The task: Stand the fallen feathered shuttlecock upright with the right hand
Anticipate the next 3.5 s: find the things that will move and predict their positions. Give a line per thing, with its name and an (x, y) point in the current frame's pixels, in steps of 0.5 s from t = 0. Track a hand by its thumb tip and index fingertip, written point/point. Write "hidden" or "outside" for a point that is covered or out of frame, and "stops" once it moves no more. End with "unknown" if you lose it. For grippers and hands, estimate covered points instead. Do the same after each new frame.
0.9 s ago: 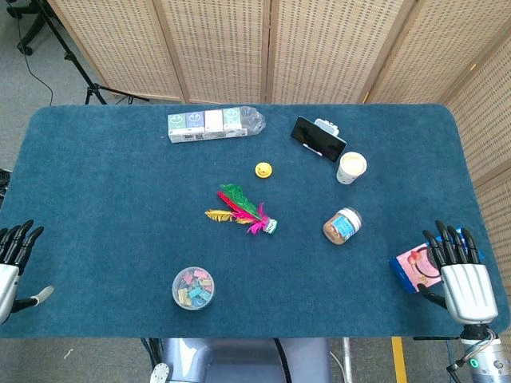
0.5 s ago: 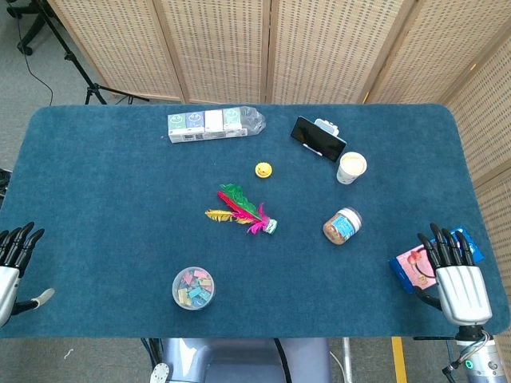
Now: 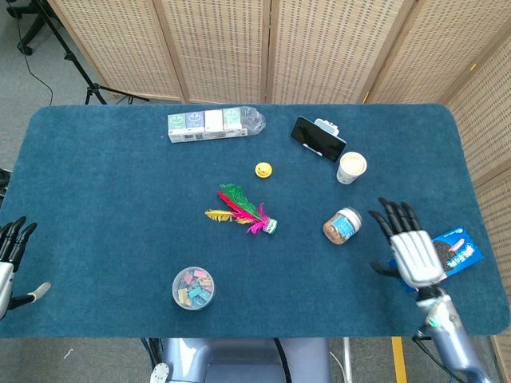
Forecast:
colorful feathered shuttlecock: (243, 211) (243, 211) (243, 211) (243, 212) (240, 211) (236, 205) (245, 206) (258, 208)
left robot hand: (50, 284)/(36, 224) (48, 278)/(33, 218) (47, 273)/(32, 213) (47, 270)/(31, 210) (47, 270)/(31, 210) (50, 273)/(37, 213) (55, 275)/(43, 216) (56, 276)/(45, 216)
right robot hand: (371, 264)/(370, 211) (297, 228)/(291, 195) (265, 216)/(261, 190) (245, 209)/(242, 190) (241, 207)/(239, 194) (238, 204)/(237, 190) (254, 205)/(256, 191) (271, 207)/(275, 187)

